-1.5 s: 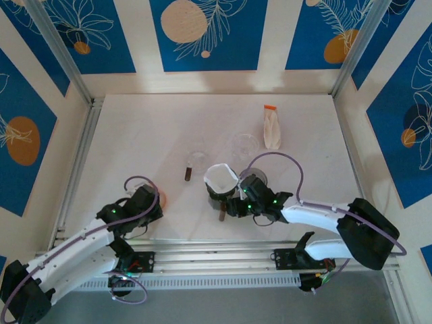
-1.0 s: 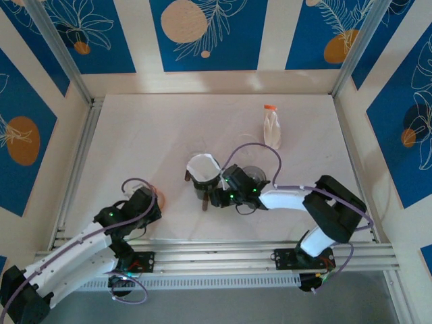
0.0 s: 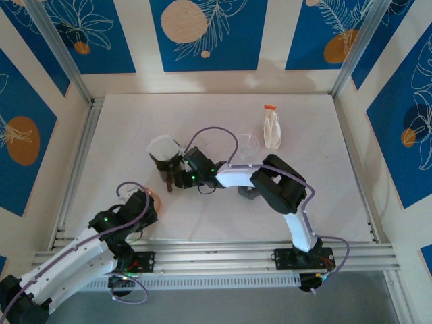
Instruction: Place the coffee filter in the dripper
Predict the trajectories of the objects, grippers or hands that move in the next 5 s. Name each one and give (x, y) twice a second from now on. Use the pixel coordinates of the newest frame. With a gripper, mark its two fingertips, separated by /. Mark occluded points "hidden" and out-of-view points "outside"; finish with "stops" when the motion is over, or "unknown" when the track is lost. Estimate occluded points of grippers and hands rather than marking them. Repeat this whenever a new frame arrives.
orange glass carafe: (148, 202) (154, 205) (160, 208) (182, 207) (218, 201) stops
grey transparent dripper: (252, 182) (252, 182) (252, 182) (252, 182) (252, 182) (252, 182) (252, 182) (252, 182) (253, 182) (240, 181) (225, 187)
robot's left gripper: (150, 214)/(152, 213) (151, 213)/(154, 212) (159, 214)/(162, 214) (179, 222)/(182, 222) (217, 214)/(220, 215) (212, 212)/(226, 216) (205, 192)/(229, 198) (186, 205)/(209, 209) (178, 208)/(201, 210) (173, 211)/(195, 211) (168, 211)/(190, 210)
robot's right gripper: (177, 181)/(182, 179) (186, 191)/(193, 189) (205, 193)/(213, 191) (235, 190)/(247, 189) (256, 194)/(269, 194) (255, 195)/(272, 195) (256, 180)/(271, 182) (262, 178)/(273, 181) (262, 179)/(263, 179) (258, 170)/(260, 170) (231, 187)/(232, 187)

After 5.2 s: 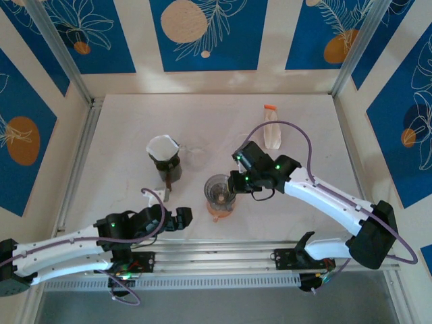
robot's right gripper: (231, 186)/(232, 186) (232, 184)/(233, 184) (228, 187)/(237, 187) (237, 173)/(253, 174) (260, 148)/(275, 151) (272, 136)/(282, 139) (272, 128)/(278, 129) (273, 121)/(277, 123) (271, 122)/(275, 124) (271, 125)/(275, 126) (275, 124)/(275, 124)

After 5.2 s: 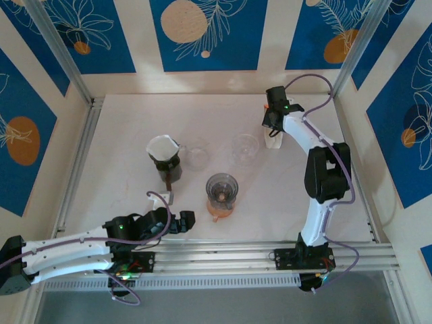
white paper coffee filter: (273, 127) (280, 134) (284, 146) (267, 167) (241, 185) (232, 186) (222, 184) stops
spare folded paper filter: (273, 130) (271, 138) (270, 143) stops
robot's left gripper: (170, 213)/(192, 214) (171, 213)/(192, 213) (172, 213)/(193, 214) (171, 211)/(193, 212) (170, 209)/(192, 211) (171, 208)/(193, 211) (175, 209)/(196, 213) (178, 208)/(199, 211) (187, 182)/(203, 183) (199, 180)/(211, 183) (201, 186)/(211, 188)
robot's right gripper: (276, 122)/(277, 122) (283, 133)/(283, 134) (288, 147)/(289, 147) (266, 165)/(267, 165) (243, 185)/(244, 185) (231, 185)/(231, 184) (222, 189)/(222, 189) (217, 190)/(229, 183) (232, 188)/(235, 186) (231, 190)/(233, 189) (232, 191)/(233, 190)

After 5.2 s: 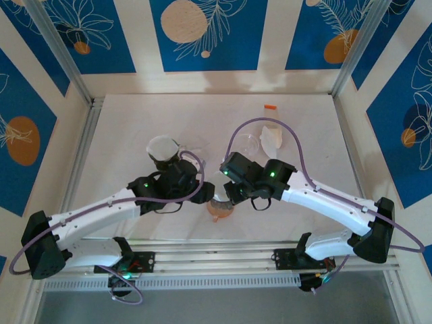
robot's left gripper: (200, 187)/(212, 189) (198, 183)/(210, 185) (196, 186)/(209, 188) (193, 186)/(207, 187) (189, 185)/(204, 186) (192, 186)/(207, 187) stops
robot's right gripper: (232, 191)/(234, 190) (232, 191)/(233, 190) (226, 184)/(237, 179) (220, 184)/(224, 182) (215, 193)/(216, 192) (215, 196)/(216, 196) (216, 192)/(222, 189) (224, 183)/(244, 177) (222, 187)/(241, 181) (222, 190)/(240, 184) (222, 191)/(239, 184)

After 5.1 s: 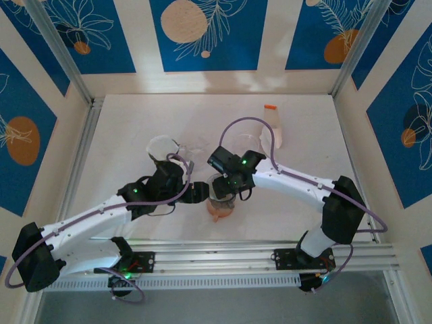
robot's left gripper: (193, 189)/(208, 189) (193, 189)/(208, 189) (188, 186)/(208, 186) (179, 188)/(198, 188) (177, 202)/(196, 200) (185, 211)/(201, 211) (192, 218)/(204, 219) (196, 217)/(206, 216) stops
robot's right gripper: (222, 191)/(239, 184) (229, 180)/(248, 174) (236, 187)/(255, 182) (248, 194)/(267, 190) (257, 204)/(275, 202) (257, 215)/(273, 213) (248, 222)/(255, 221) (241, 222)/(246, 221) (237, 216)/(241, 216) (236, 211)/(240, 212) (235, 209)/(238, 210)

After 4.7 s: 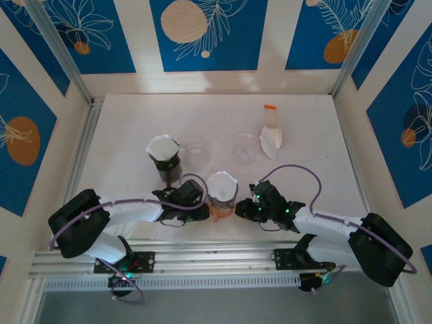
orange glass carafe: (221, 202) (227, 199) (234, 195) (234, 190) (233, 183) (231, 171) (227, 160) (225, 157) stops
grey transparent dripper: (221, 190) (229, 186) (236, 182) (236, 176) (235, 170) (233, 157) (229, 145) (227, 142) stops
white paper coffee filter: (221, 186) (229, 181) (236, 176) (236, 171) (235, 164) (233, 151) (229, 139) (227, 136) stops
robot's left gripper: (198, 216)/(207, 214) (199, 215)/(209, 214) (216, 203)/(224, 201) (218, 203)/(225, 201) (215, 197)/(222, 195) (220, 187)/(226, 184) (216, 190)/(223, 188) (216, 197)/(223, 195) (198, 196)/(207, 194) (168, 190)/(187, 188) (151, 194)/(174, 190)
robot's right gripper: (235, 209)/(239, 210) (235, 209)/(238, 210) (237, 210)/(239, 211) (238, 206)/(240, 207) (237, 197)/(239, 198) (235, 184)/(237, 185) (232, 171)/(235, 173) (233, 171)/(236, 174) (239, 178)/(247, 182) (221, 181)/(232, 180) (190, 156)/(199, 153)

